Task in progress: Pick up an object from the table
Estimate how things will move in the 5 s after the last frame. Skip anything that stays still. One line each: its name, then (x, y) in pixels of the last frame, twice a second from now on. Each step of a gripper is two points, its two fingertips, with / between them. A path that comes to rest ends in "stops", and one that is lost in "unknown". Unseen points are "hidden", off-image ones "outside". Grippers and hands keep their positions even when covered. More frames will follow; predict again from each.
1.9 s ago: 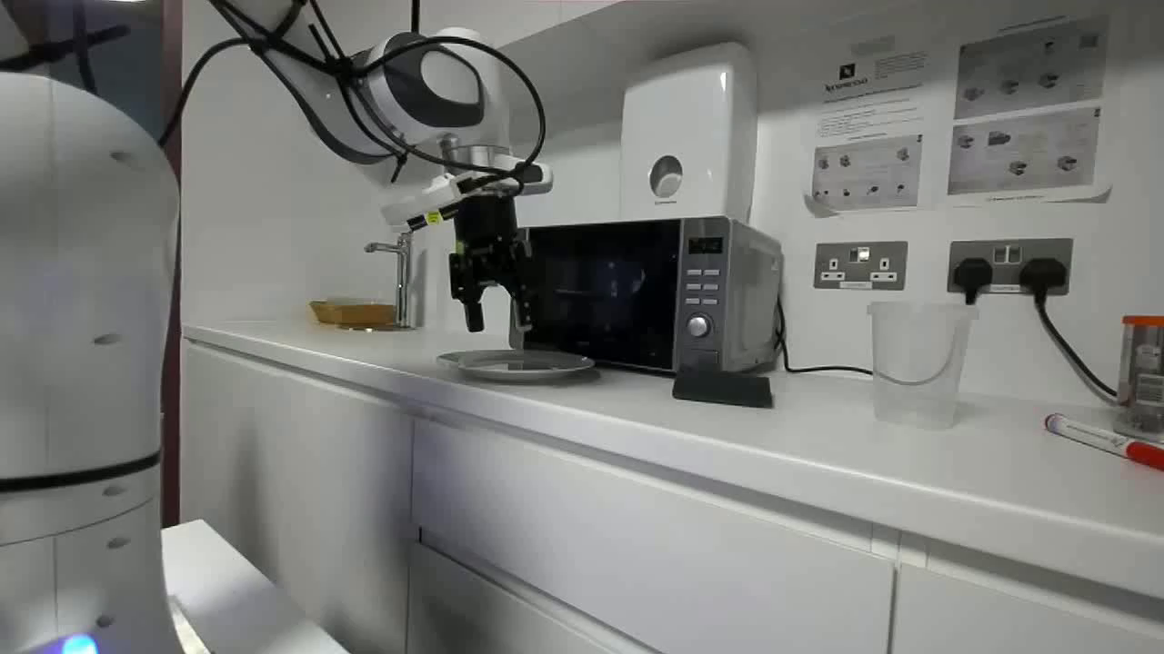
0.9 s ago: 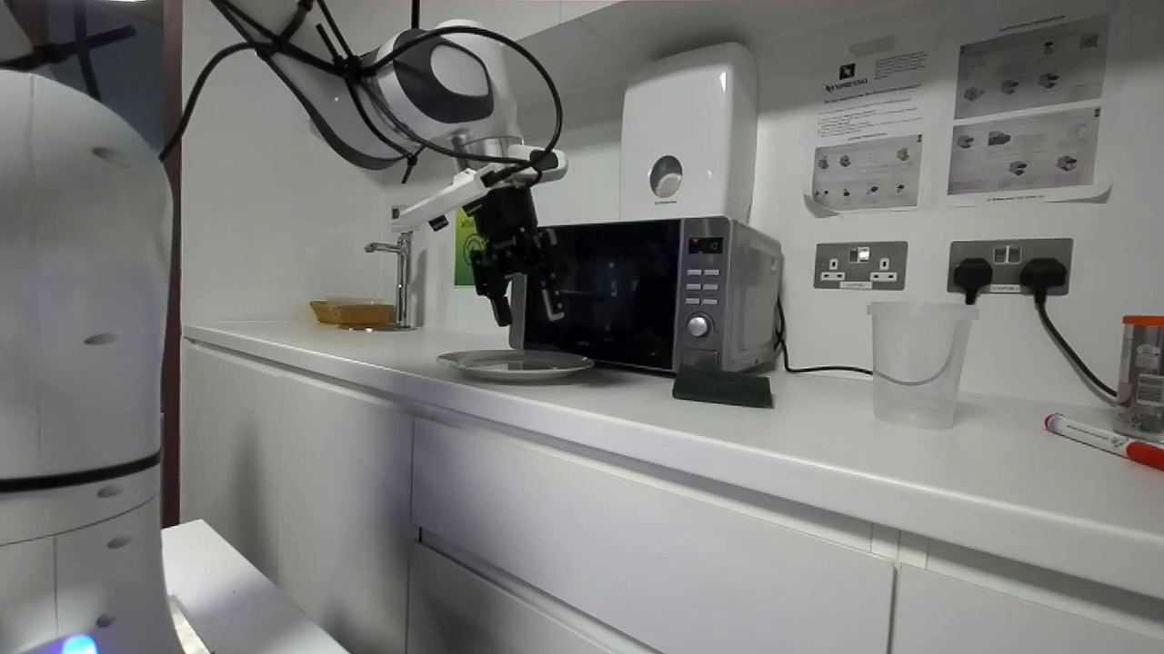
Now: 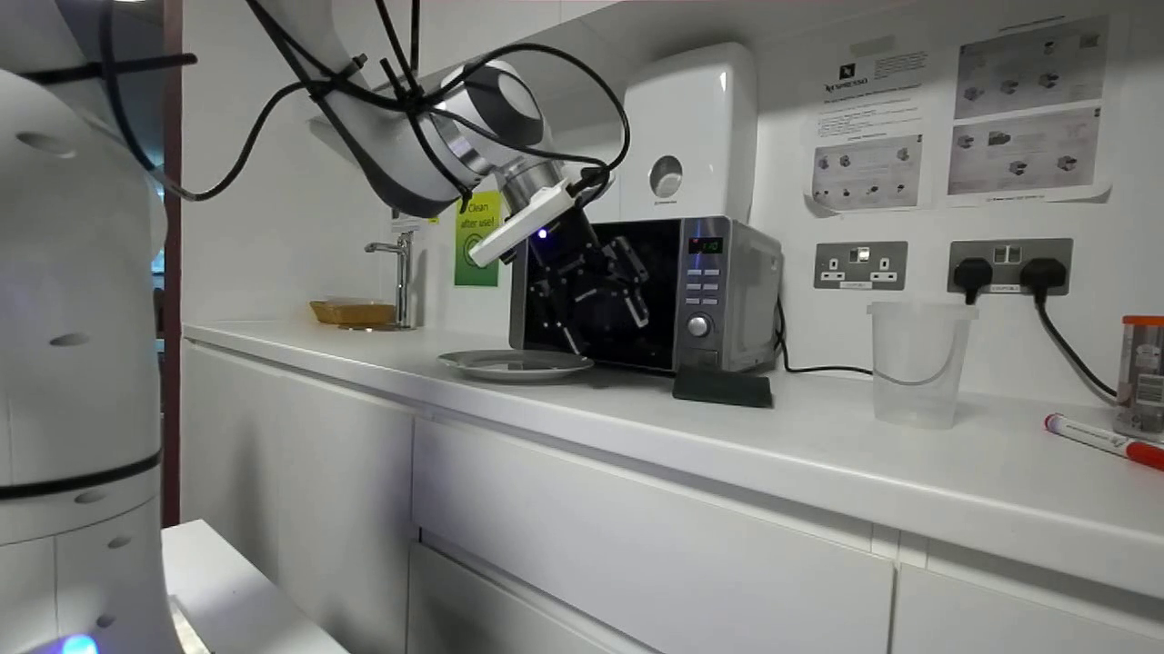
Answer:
dark green scouring pad: (722, 387) (722, 387) (722, 387) (722, 387) (722, 387) (724, 387) (737, 387) (752, 386) (736, 373) (720, 360) (694, 351)
gripper: (641, 325)/(585, 350) (667, 332)/(611, 361) (686, 346)/(633, 375) (713, 353)/(660, 383) (718, 357)/(667, 386) (731, 357)/(679, 388) (737, 368)/(701, 389) (726, 383)/(723, 385) (722, 384)/(720, 385) (708, 352)/(706, 353) (676, 335)/(673, 335)

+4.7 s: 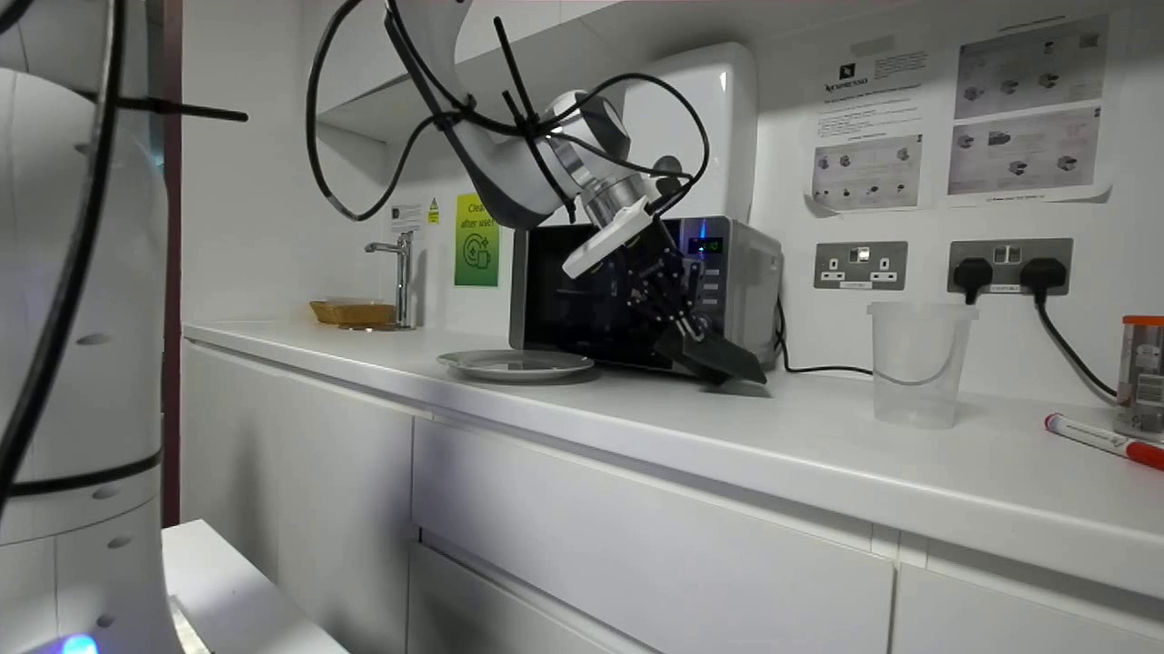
dark green scouring pad: (713, 354) (677, 348) (641, 342) (603, 341) (565, 348) (529, 353) (505, 354) (498, 355) (492, 356) (489, 356) (502, 355)
gripper: (697, 340)/(695, 341) (654, 334)/(652, 334) (620, 324)/(618, 325) (590, 319)/(588, 320) (551, 328)/(549, 329) (513, 351)/(511, 351) (484, 362)/(482, 362) (475, 366)/(473, 365) (472, 366)/(470, 366) (469, 364)/(467, 364) (480, 361)/(478, 361)

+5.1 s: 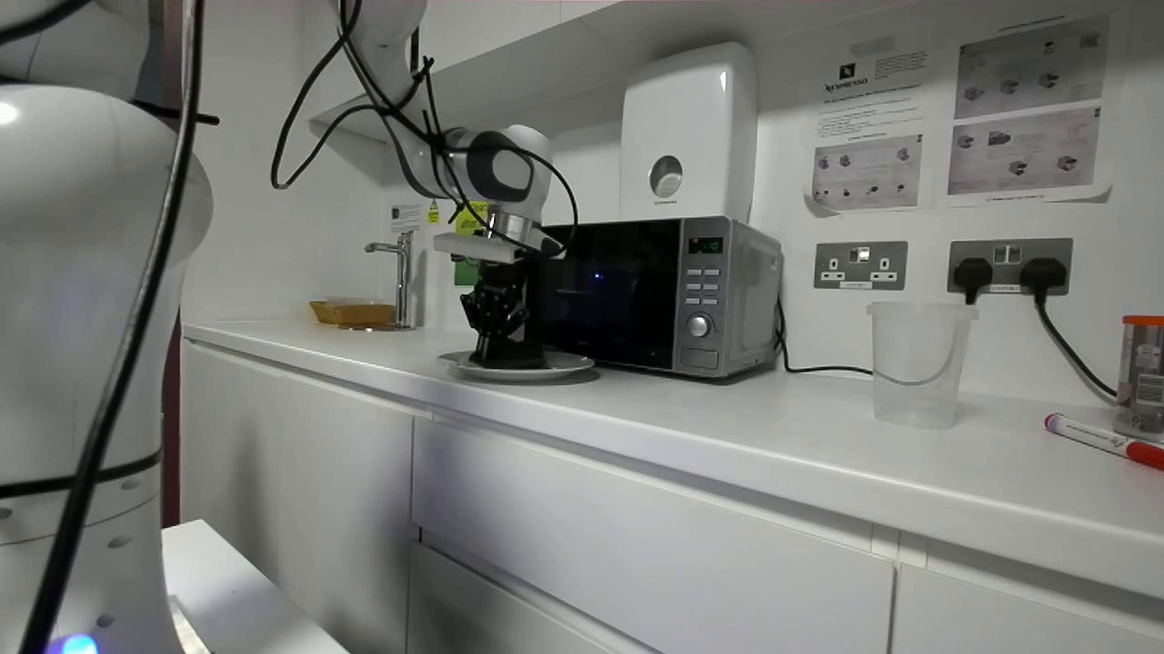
dark green scouring pad: (507, 354) (535, 354) (554, 356) (539, 356) (512, 356) (485, 356) (473, 354) (480, 354) (504, 354) (533, 354) (533, 355)
gripper: (486, 361)/(484, 361) (516, 360)/(514, 360) (539, 364)/(538, 364) (529, 369)/(527, 368) (500, 369)/(498, 368) (467, 364)/(465, 363) (454, 360)/(451, 360) (460, 361)/(458, 361) (482, 361)/(480, 360) (515, 362)/(513, 362) (534, 367)/(532, 366)

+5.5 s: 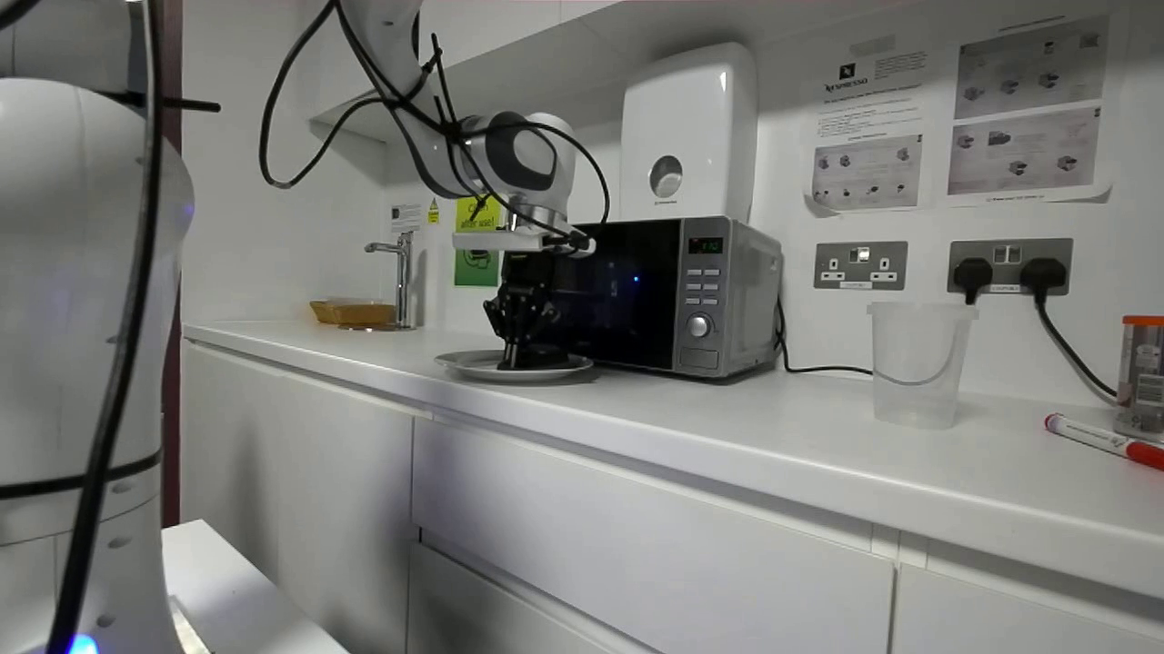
dark green scouring pad: (531, 356) (501, 358) (484, 356) (487, 356) (491, 356) (516, 356) (545, 356) (576, 358) (606, 359) (632, 370) (644, 386)
gripper: (515, 372)/(513, 371) (483, 370)/(481, 370) (466, 368)/(463, 368) (461, 367)/(459, 367) (472, 365)/(470, 365) (495, 365)/(492, 365) (525, 368)/(523, 368) (556, 360)/(554, 360) (587, 335)/(585, 335) (615, 347)/(613, 347) (616, 380)/(609, 380)

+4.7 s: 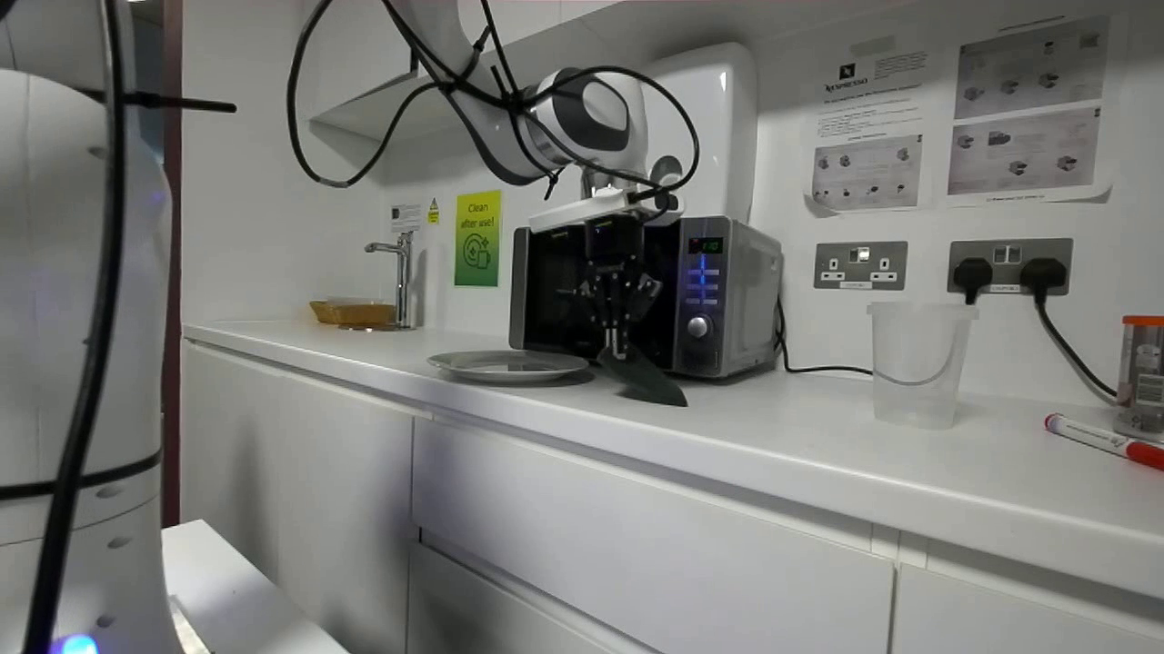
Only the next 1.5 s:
gripper: (619, 358)/(616, 359) (619, 383)/(600, 383) (628, 371)/(580, 370) (603, 334)/(555, 328)

